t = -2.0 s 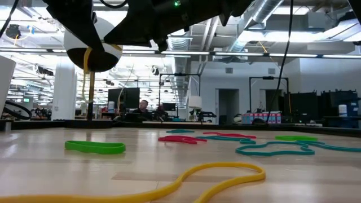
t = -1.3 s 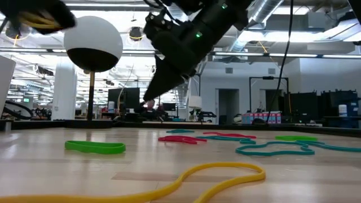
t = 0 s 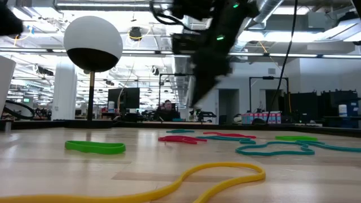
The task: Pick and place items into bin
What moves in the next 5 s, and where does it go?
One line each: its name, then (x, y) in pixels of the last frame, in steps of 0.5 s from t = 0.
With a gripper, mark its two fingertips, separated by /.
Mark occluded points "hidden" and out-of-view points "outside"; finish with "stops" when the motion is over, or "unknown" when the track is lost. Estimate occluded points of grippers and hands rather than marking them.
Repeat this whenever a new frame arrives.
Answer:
red rubber band: (230, 135) (230, 135) (230, 135) (230, 135) (224, 131) (198, 107) (171, 83) (160, 82) (147, 90) (30, 57) hidden
robot's left gripper: outside (55, 18)/(47, 10) (68, 28)/(62, 23) (68, 28)/(63, 22) (80, 29)/(76, 25) (119, 60)/(116, 60) (162, 63)/(161, 66) (167, 60)/(166, 61) (152, 73)/(152, 74) (30, 13)/(30, 13) outside
robot's right gripper: (191, 109)/(191, 108) (241, 121)/(241, 120) (233, 126)/(234, 126) (235, 144)/(236, 143) (223, 127)/(223, 127) (168, 68)/(168, 68) (166, 66)/(166, 66) (158, 58)/(158, 58) (175, 74)/(175, 76) (191, 86)/(191, 88) (188, 85)/(188, 87)

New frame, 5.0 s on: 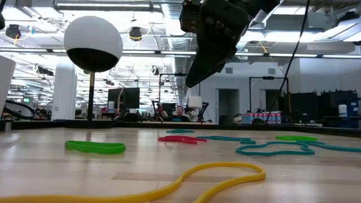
teal rubber band: (180, 131) (180, 131) (180, 131) (180, 131) (180, 131) (180, 131) (166, 108) (96, 50) hidden hidden hidden
robot's left gripper: outside outside (88, 60)/(88, 58) (141, 80)/(142, 80) (181, 110)/(182, 110) (175, 129)/(181, 131) (178, 123)/(179, 123) (99, 31)/(99, 31) outside outside outside
robot's right gripper: (188, 85)/(188, 87) (187, 85)/(188, 87) (207, 98)/(207, 99) (262, 62)/(262, 62) (255, 78)/(255, 80) (257, 95)/(257, 96) (253, 90)/(253, 92) (253, 90)/(253, 92) (253, 93)/(253, 94) (248, 92)/(249, 94) (262, 102)/(262, 104)

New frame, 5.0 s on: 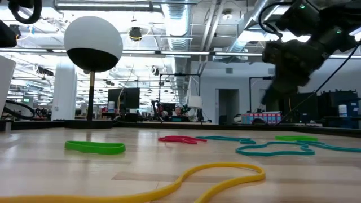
green rubber band: (297, 138) (297, 138) (297, 138) (297, 138) (298, 139) (298, 138) (298, 138) (298, 139) (299, 139) (261, 107) (220, 70)
white bin: (5, 85) (7, 90) (9, 96) stops
robot's left gripper: outside outside outside (23, 31)/(16, 27) (50, 29)/(45, 26) (50, 30)/(44, 28) (50, 30)/(44, 28) (50, 30)/(44, 28) (50, 29)/(45, 27) (88, 24)/(86, 23) (143, 37)/(144, 37)
robot's right gripper: (262, 102)/(262, 104) (294, 122)/(293, 122) (301, 143)/(300, 143) (303, 131)/(302, 131) (306, 144)/(306, 143) (301, 127)/(301, 127) (310, 145)/(310, 145) (309, 142)/(307, 142) (307, 146)/(305, 145) (270, 119)/(270, 120) (216, 55)/(216, 55)

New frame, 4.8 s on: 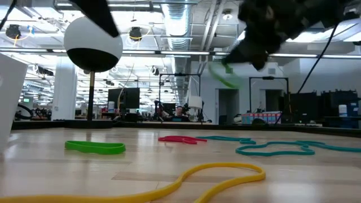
green rubber band: (223, 76) (216, 62) (213, 69) (209, 77) (157, 63) hidden hidden hidden hidden hidden hidden
teal rubber band: (331, 147) (331, 147) (331, 147) (331, 147) (331, 147) (331, 147) (331, 147) (331, 147) (329, 144) (329, 145) (319, 144)
robot's left gripper: (116, 37)/(117, 37) (180, 38)/(185, 37) (211, 62)/(217, 63) (214, 67)/(214, 67) (157, 57)/(157, 57) outside outside outside outside outside (26, 60)/(16, 55)
robot's right gripper: (222, 64)/(222, 64) (217, 56)/(217, 56) (217, 56)/(217, 56) (224, 68)/(224, 69) (231, 77)/(231, 80) (232, 78)/(232, 81) (231, 78)/(231, 80) (246, 97)/(246, 99) (300, 143)/(298, 143) (296, 146)/(293, 146) (282, 140)/(282, 140)

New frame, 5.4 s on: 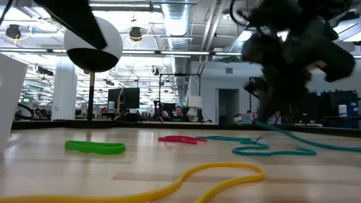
teal rubber band: (306, 140) (245, 117) (196, 96) (190, 93) (188, 90) (175, 82) (144, 65) (20, 53) (16, 58) hidden hidden
teal rubber band: (270, 149) (256, 145) (241, 145) stops
robot's left gripper: (104, 50)/(106, 49) (148, 59)/(151, 59) (185, 49)/(194, 45) (191, 49)/(199, 42) (191, 50)/(193, 48) (189, 52)/(189, 51) (143, 37)/(143, 37) outside outside outside outside
robot's right gripper: (259, 123)/(259, 123) (215, 89)/(215, 89) (194, 54)/(194, 54) (193, 53)/(193, 53) (192, 48)/(192, 48) (193, 51)/(193, 52) (204, 73)/(204, 75) (205, 77)/(205, 78) (205, 80)/(205, 82) (208, 85)/(208, 86) (208, 85)/(208, 86)

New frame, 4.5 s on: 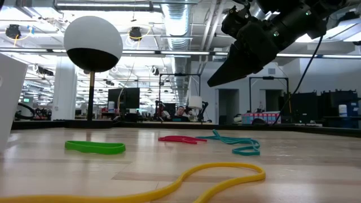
robot's left gripper: outside outside outside outside outside outside outside outside outside outside (25, 34)/(17, 24)
robot's right gripper: (208, 85)/(208, 86) (208, 85)/(208, 86) (208, 86)/(208, 87) (209, 88)/(209, 88) (209, 88)/(209, 88) (210, 88)/(210, 89) (210, 88)/(210, 89) (211, 89)/(211, 90) (231, 111)/(231, 110) (228, 135)/(227, 134) (224, 151)/(224, 149)

